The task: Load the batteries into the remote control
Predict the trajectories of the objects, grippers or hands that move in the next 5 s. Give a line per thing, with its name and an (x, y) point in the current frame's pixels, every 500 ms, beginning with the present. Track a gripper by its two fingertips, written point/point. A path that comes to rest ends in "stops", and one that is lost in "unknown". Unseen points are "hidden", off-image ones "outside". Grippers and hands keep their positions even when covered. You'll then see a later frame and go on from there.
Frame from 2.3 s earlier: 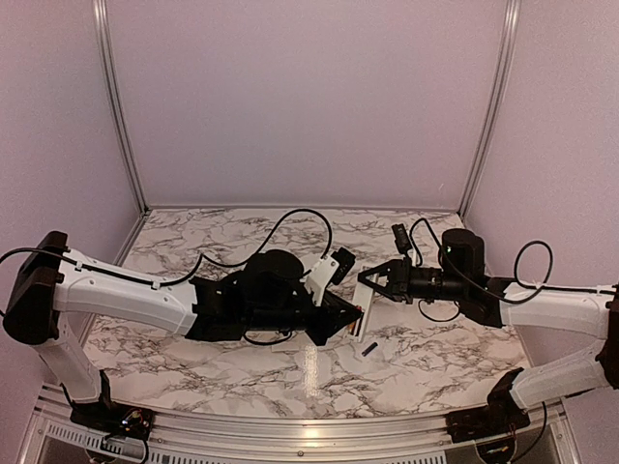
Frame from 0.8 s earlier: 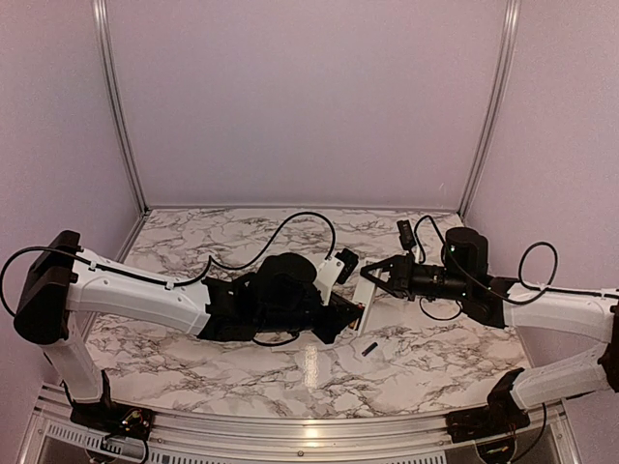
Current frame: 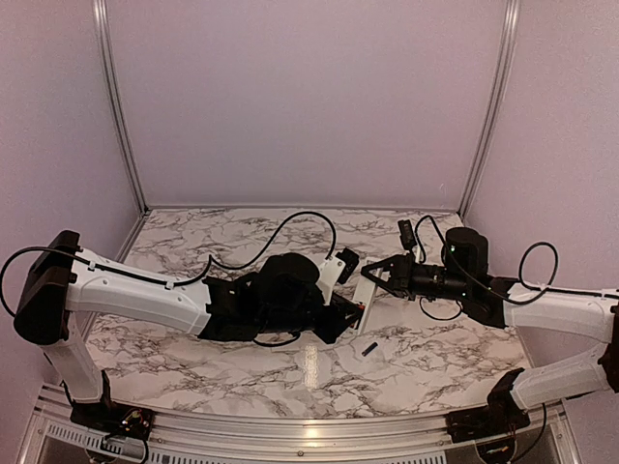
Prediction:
white remote control: (364, 298) (365, 299) (365, 301) (363, 305) (359, 314) (354, 321) stops
orange battery: (355, 315) (355, 316) (356, 318) (355, 324) (353, 332) (350, 341) (348, 345) stops
robot's left gripper: (354, 307)/(361, 312) (350, 304)/(358, 308) (341, 302)/(354, 308) (328, 282)/(347, 298) (329, 319)/(334, 336) (338, 328)/(341, 346) (343, 326)/(345, 339) (346, 327)/(348, 337) (348, 334)/(348, 337) (353, 341)/(353, 341) (351, 335)/(351, 337)
robot's right gripper: (362, 271)/(364, 273) (363, 272)/(365, 274) (363, 274)/(365, 276) (360, 280)/(362, 282) (352, 286)/(354, 288) (345, 296)/(347, 297) (340, 300)/(342, 301) (338, 301)/(340, 302) (338, 301)/(340, 301) (339, 305)/(341, 306) (342, 301)/(344, 301)

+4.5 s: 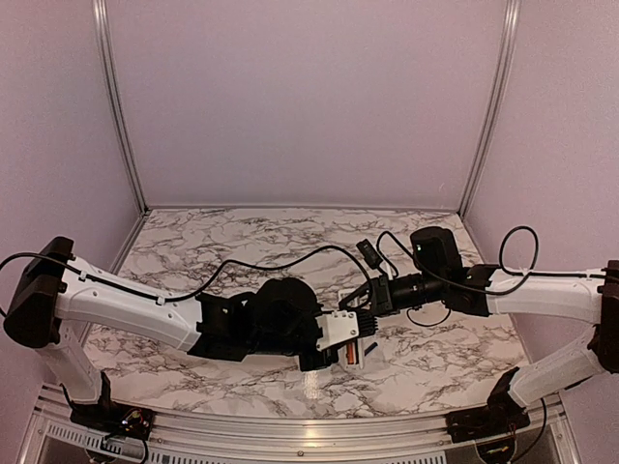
white remote control: (351, 329) (353, 324) (350, 316) (354, 309) (357, 302) (378, 300) (416, 300) (429, 306) stops
orange battery: (349, 351) (350, 346) (346, 338) (349, 331) (352, 323) (371, 320) (407, 316) (420, 320) stops
robot's left gripper: (353, 341)/(353, 342) (351, 335)/(352, 337) (334, 315)/(341, 334) (326, 301)/(345, 330) (339, 318)/(351, 333) (337, 314)/(354, 331) (352, 316)/(364, 330) (366, 340)/(376, 353) (360, 341)/(361, 344) (329, 325)/(332, 327) (271, 284)/(275, 283)
robot's right gripper: (339, 306)/(342, 306) (342, 300)/(344, 301) (340, 292)/(342, 293) (347, 283)/(349, 283) (351, 277)/(353, 277) (366, 272)/(367, 273) (419, 276)/(421, 278) (435, 283)/(436, 286) stops

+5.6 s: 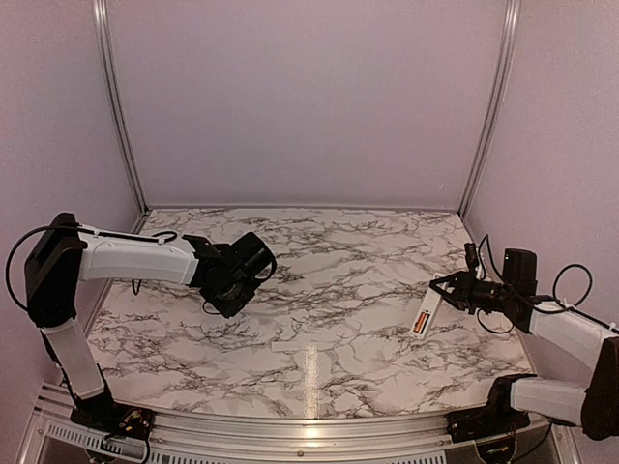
white remote control: (427, 306) (427, 305) (427, 305) (427, 305) (427, 305) (427, 304) (427, 303) (427, 302) (427, 302) (422, 304) (402, 308)
orange battery: (419, 321) (419, 321) (419, 321) (419, 321) (419, 320) (419, 319) (419, 318) (420, 318) (420, 318) (414, 320) (395, 324)
dark purple battery: hidden hidden (265, 306) (271, 301) (271, 301) (271, 301) (271, 302) (271, 305) (275, 310) (277, 315) (273, 276)
robot's left gripper: (239, 299)/(242, 296) (252, 313)/(256, 309) (257, 311)/(264, 303) (250, 274)/(279, 262) (270, 238)/(291, 267) (267, 283)/(268, 311) (269, 290)/(268, 313) (266, 300)/(266, 310) (271, 309)/(271, 320) (279, 315)/(279, 319) (274, 281)/(276, 283)
robot's right gripper: (432, 284)/(433, 286) (432, 282)/(434, 285) (432, 283)/(434, 285) (432, 282)/(434, 285) (432, 282)/(434, 285) (432, 280)/(433, 283) (432, 280)/(433, 283) (433, 278)/(434, 281) (433, 279)/(434, 281) (431, 278)/(432, 281) (409, 283)/(410, 286)

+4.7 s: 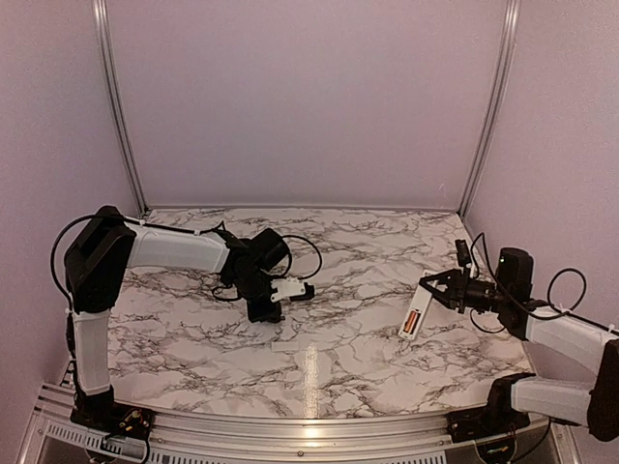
white remote control: (417, 305) (389, 310) (334, 277) (316, 287) (311, 283) stops
orange battery: (409, 321) (381, 328) (325, 294) (308, 300) (304, 295) stops
dark purple battery: (277, 317) (270, 238) (276, 256) (289, 292) (297, 299) (303, 297) stops
robot's left gripper: (277, 317)/(277, 320) (268, 243)/(270, 244) (272, 262)/(275, 262) (291, 290)/(294, 291) (298, 301)/(301, 301) (302, 299)/(304, 299) (301, 299)/(308, 301) (298, 292)/(313, 296) (270, 246)/(284, 262) (289, 293)/(291, 303) (295, 304)/(295, 309)
robot's right gripper: (421, 281)/(422, 284) (390, 285)/(390, 288) (335, 252)/(336, 255) (319, 265)/(320, 268) (313, 260)/(314, 263) (313, 261)/(313, 264) (313, 262)/(314, 266) (313, 260)/(314, 263) stops

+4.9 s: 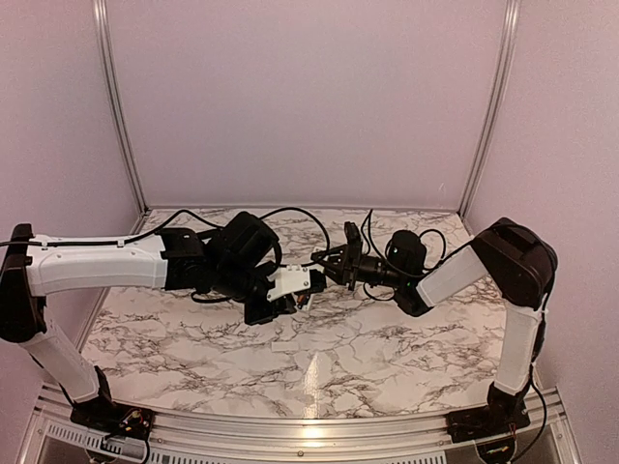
robot's left gripper: (293, 305)/(294, 312) (299, 303)/(300, 307) (299, 295)/(301, 305) (296, 289)/(298, 307) (304, 294)/(304, 308) (306, 301)/(305, 313) (307, 302)/(307, 309) (308, 305)/(308, 308) (310, 299)/(310, 303) (312, 289)/(312, 302) (294, 239)/(309, 266)

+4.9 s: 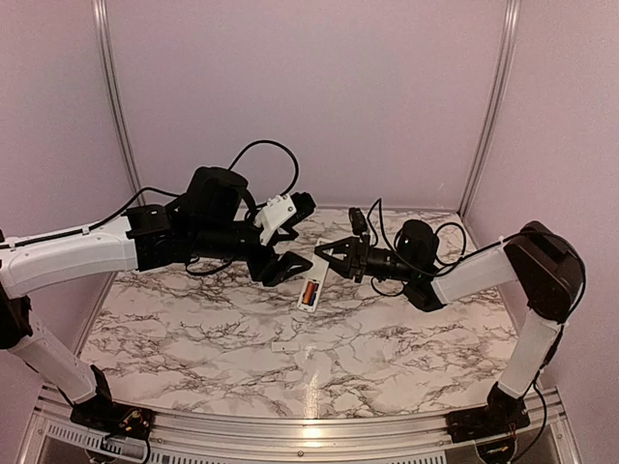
white remote control: (314, 276) (317, 274) (321, 274) (342, 278) (358, 284) (360, 288) stops
orange battery: (308, 292) (309, 291) (313, 292) (335, 295) (350, 300) (352, 304) stops
dark purple battery: (312, 294) (314, 293) (318, 292) (339, 296) (355, 302) (357, 306) stops
robot's left gripper: (295, 236)/(310, 266) (301, 272)/(314, 285) (307, 281)/(317, 289) (272, 287)/(284, 307) (265, 327)/(269, 349) (272, 335)/(274, 357) (276, 342)/(277, 354) (276, 342)/(277, 353) (281, 333)/(283, 349) (280, 344)/(282, 355) (280, 344)/(281, 353)
robot's right gripper: (316, 250)/(316, 253) (318, 246)/(319, 249) (321, 248)/(322, 251) (353, 252)/(353, 254) (362, 264)/(363, 266) stops

